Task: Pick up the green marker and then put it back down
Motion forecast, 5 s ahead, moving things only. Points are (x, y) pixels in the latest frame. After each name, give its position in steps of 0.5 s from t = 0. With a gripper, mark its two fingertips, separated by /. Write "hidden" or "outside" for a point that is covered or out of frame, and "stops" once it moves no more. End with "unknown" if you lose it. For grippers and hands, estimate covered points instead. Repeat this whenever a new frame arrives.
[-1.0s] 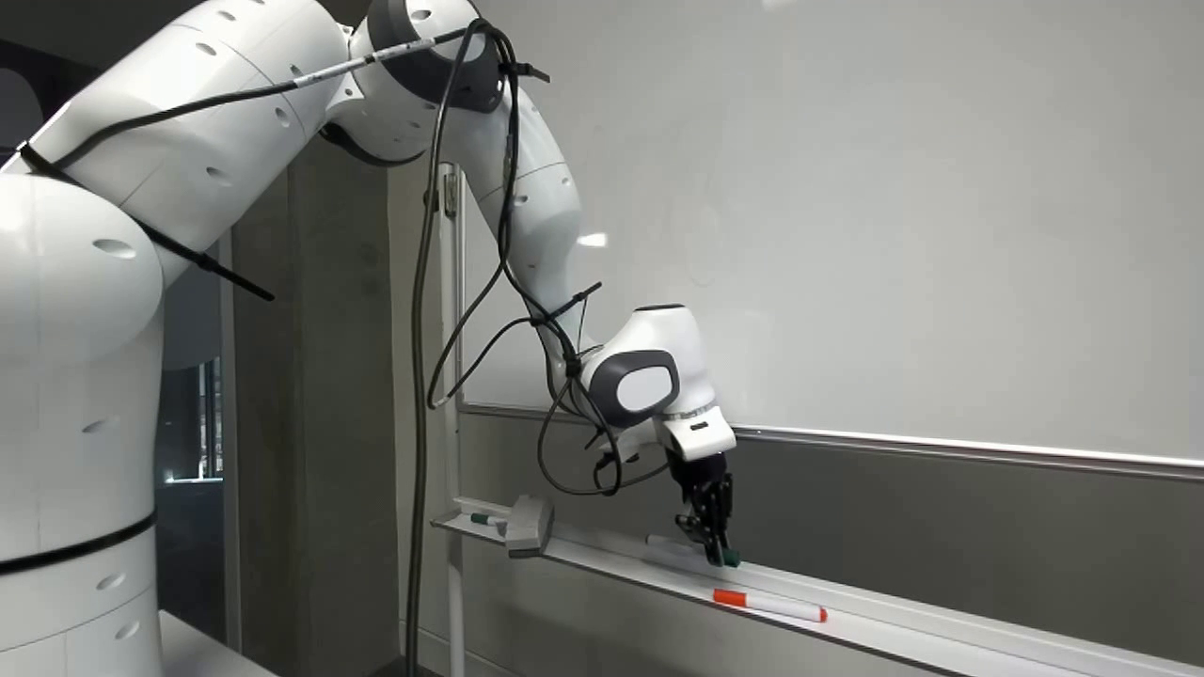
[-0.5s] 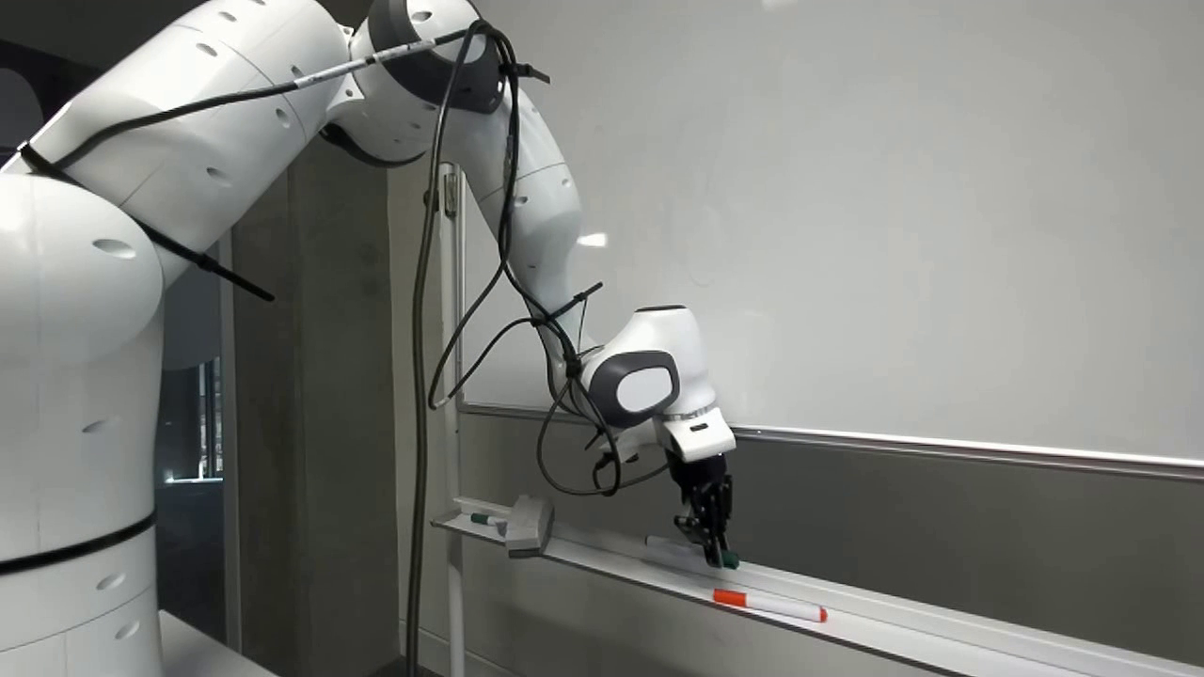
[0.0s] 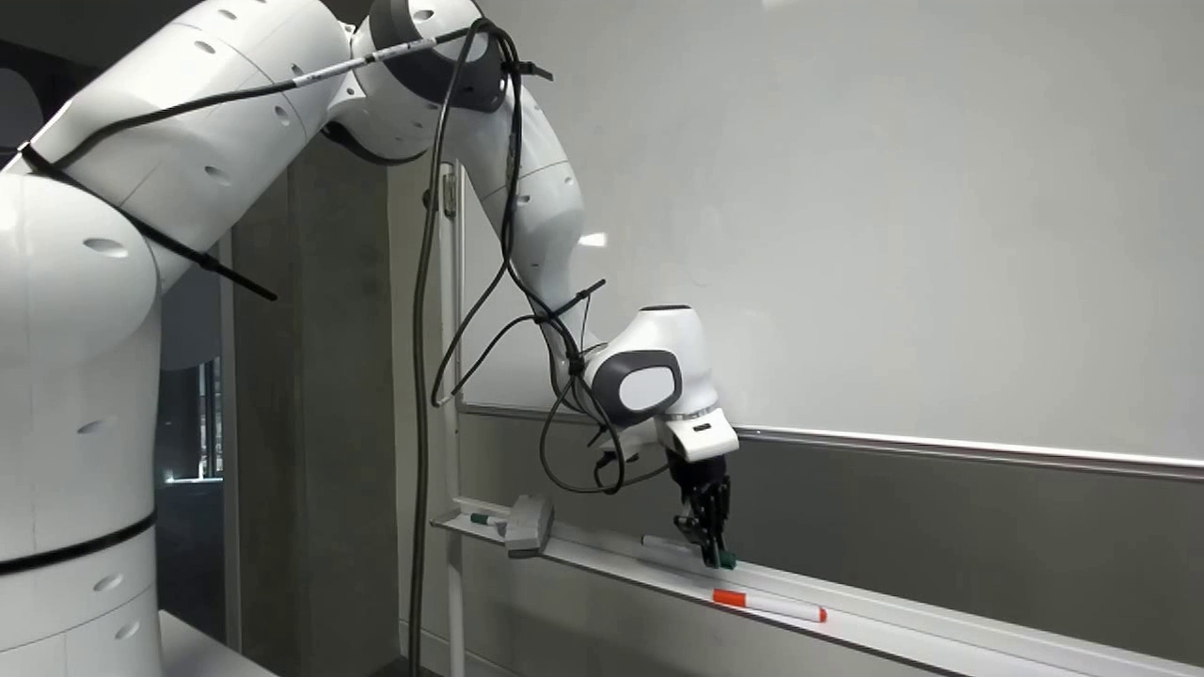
green-capped marker: (689, 551) (684, 552) (679, 553) (672, 557) (663, 564) (659, 567) (660, 566) (662, 565) (662, 564) (662, 564) (662, 576)
black robot gripper: (713, 568)/(720, 560) (708, 569)/(716, 562) (704, 571)/(711, 564) (697, 575)/(705, 568) (689, 582)/(697, 574) (685, 584)/(693, 576) (686, 581)/(693, 573) (686, 578)/(694, 571) (687, 577)/(694, 570) (687, 577)/(694, 570) (680, 584)/(696, 556)

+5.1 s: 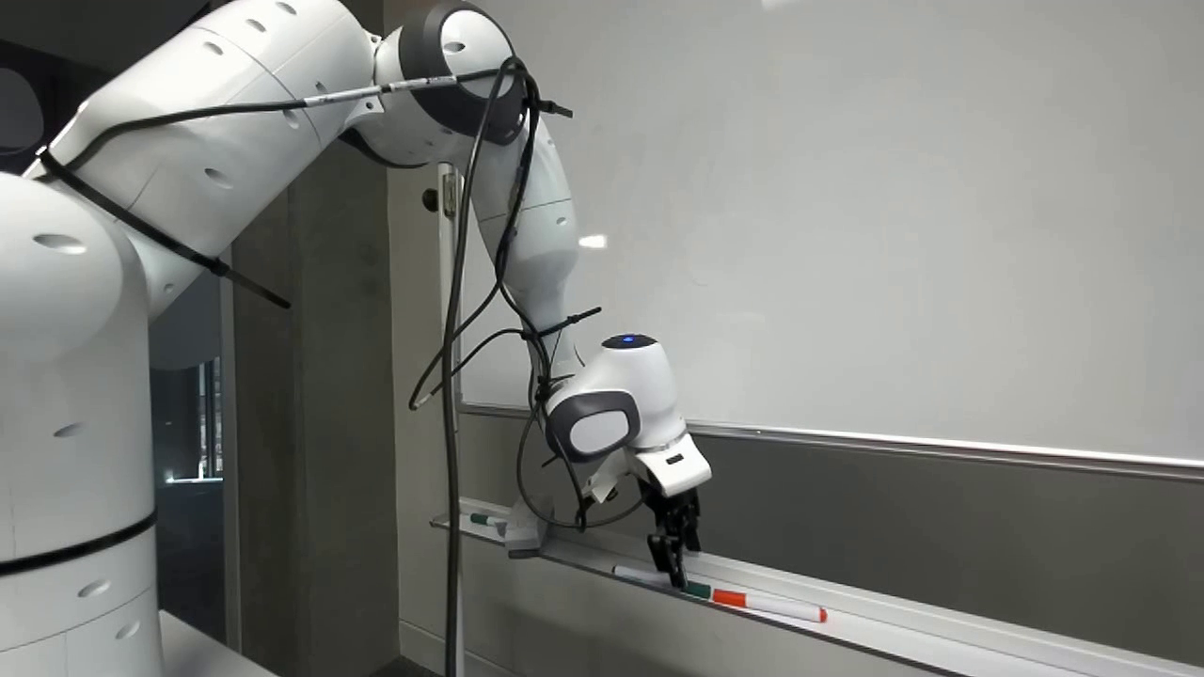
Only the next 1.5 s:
black robot gripper: (677, 587)/(696, 551) (676, 595)/(699, 549) (659, 574)/(679, 537) (626, 525)/(638, 495)

